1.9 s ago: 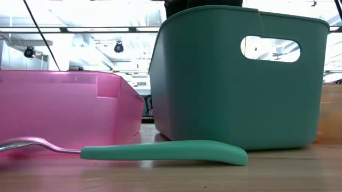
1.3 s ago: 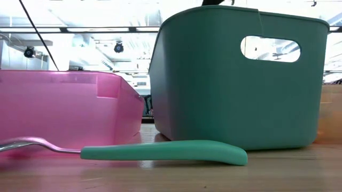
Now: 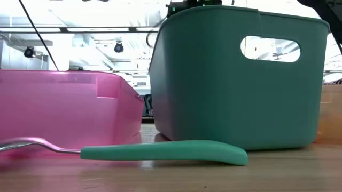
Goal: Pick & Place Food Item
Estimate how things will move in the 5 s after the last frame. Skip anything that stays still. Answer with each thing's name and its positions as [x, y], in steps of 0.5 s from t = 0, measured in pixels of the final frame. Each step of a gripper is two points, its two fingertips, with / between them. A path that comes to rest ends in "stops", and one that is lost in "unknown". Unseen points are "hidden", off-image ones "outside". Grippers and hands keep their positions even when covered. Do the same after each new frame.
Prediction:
robot's left gripper: [106, 2]/outside [106, 2]/outside [106, 2]/outside [107, 2]/outside [107, 2]/outside [107, 2]/outside [107, 2]/outside outside outside outside outside
robot's right gripper: [190, 77]/[211, 76] [185, 98]/[208, 99] [188, 105]/[211, 105] [189, 120]/[213, 119] [190, 121]/[213, 119] [193, 121]/[210, 119] [187, 96]/[202, 97] [171, 50]/[183, 55] [161, 1]/[171, 7] outside/[168, 3] outside

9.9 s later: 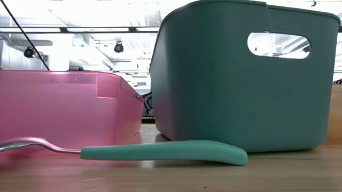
red food item: hidden hidden [243, 38] [244, 44] [245, 47] hidden hidden hidden hidden hidden hidden
robot's left gripper: outside outside outside outside outside outside outside outside outside outside [118, 19]/[120, 4]
robot's right gripper: outside outside [210, 15]/[232, 29] [221, 69]/[236, 75] [219, 81]/[224, 84] [224, 88]/[215, 91] [236, 106]/[222, 105] [241, 106]/[218, 106] [236, 99]/[214, 101] [229, 39]/[216, 58] outside/[208, 5]

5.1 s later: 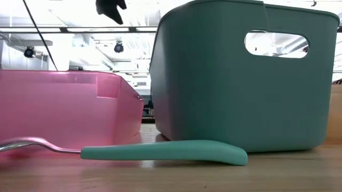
robot's left gripper: [120, 23]/[123, 9] [144, 49]/[138, 46] [169, 75]/[154, 79] [186, 97]/[164, 104] [190, 104]/[169, 112] [183, 114]/[162, 122] [187, 116]/[166, 125] [184, 118]/[165, 126] [180, 120]/[162, 127] [166, 93]/[167, 89] [138, 61]/[148, 46]

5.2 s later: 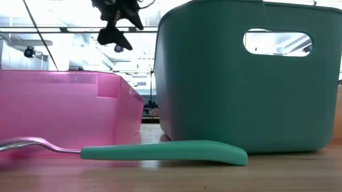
robot's left gripper: [131, 50]/[141, 30] [126, 36]/[134, 11] [125, 34]/[133, 7] [125, 33]/[128, 5] [126, 35]/[126, 10] [128, 34]/[132, 7] stops
robot's right gripper: outside [194, 22]/[188, 32] [193, 60]/[201, 67] [212, 75]/[221, 80] [229, 93]/[240, 97] [238, 111]/[247, 112] [242, 120]/[251, 121] [246, 125]/[252, 126] [249, 126]/[251, 126] [249, 126]/[249, 126] [233, 116]/[233, 116]

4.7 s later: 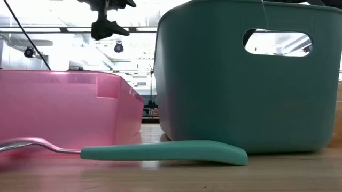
robot's left gripper: [127, 34]/[133, 7] [127, 34]/[134, 7] [135, 27]/outside [146, 14]/outside [149, 10]/outside outside outside outside outside outside outside
robot's right gripper: [244, 124]/[244, 124] [226, 108]/[227, 108] [212, 80]/[212, 80] [200, 45]/[200, 46] [199, 28]/[198, 28] [193, 26]/[192, 26] [182, 18]/[182, 18] stops

